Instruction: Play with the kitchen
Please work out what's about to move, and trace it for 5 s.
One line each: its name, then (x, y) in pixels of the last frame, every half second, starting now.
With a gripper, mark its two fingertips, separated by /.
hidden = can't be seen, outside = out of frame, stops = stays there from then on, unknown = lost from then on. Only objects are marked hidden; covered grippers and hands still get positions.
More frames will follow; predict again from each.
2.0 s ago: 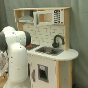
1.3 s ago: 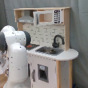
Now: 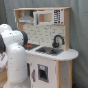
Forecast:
robot gripper: (10, 67)/(12, 62) (10, 63)/(13, 58) (10, 58)/(14, 56) (10, 55)/(15, 55) (9, 54)/(15, 55) (9, 54)/(16, 56) (9, 55)/(16, 58) (10, 57)/(17, 60) (11, 60)/(18, 63) (13, 63)/(19, 66) (14, 64)/(21, 67)

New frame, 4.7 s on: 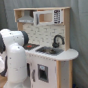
robot gripper: (13, 64)/(20, 67) (14, 65)/(21, 67) (15, 65)/(22, 68) (16, 66)/(23, 69) (17, 66)/(24, 69) (18, 66)/(25, 69) stops

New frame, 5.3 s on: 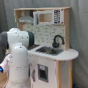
robot gripper: (18, 66)/(25, 69) (17, 66)/(24, 69) (16, 65)/(23, 67) (13, 61)/(20, 64) (11, 55)/(18, 59) (9, 49)/(16, 53) (7, 43)/(14, 47) (5, 36)/(13, 42) (3, 30)/(10, 36) (1, 25)/(8, 31) (0, 21)/(7, 27)

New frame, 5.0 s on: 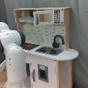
robot gripper: (0, 21)/(7, 27) (0, 16)/(7, 23) (0, 14)/(7, 21) (1, 13)/(8, 21) (2, 14)/(10, 21) (2, 15)/(10, 22) (0, 17)/(8, 25) (0, 19)/(7, 26) (0, 20)/(6, 27) (0, 21)/(5, 28) (0, 23)/(3, 30)

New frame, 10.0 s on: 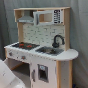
white toy oven door: (3, 70) (3, 70) (3, 70) (3, 70) (3, 70) (3, 70) (3, 70) (3, 70) (4, 70) (6, 71) (8, 71)

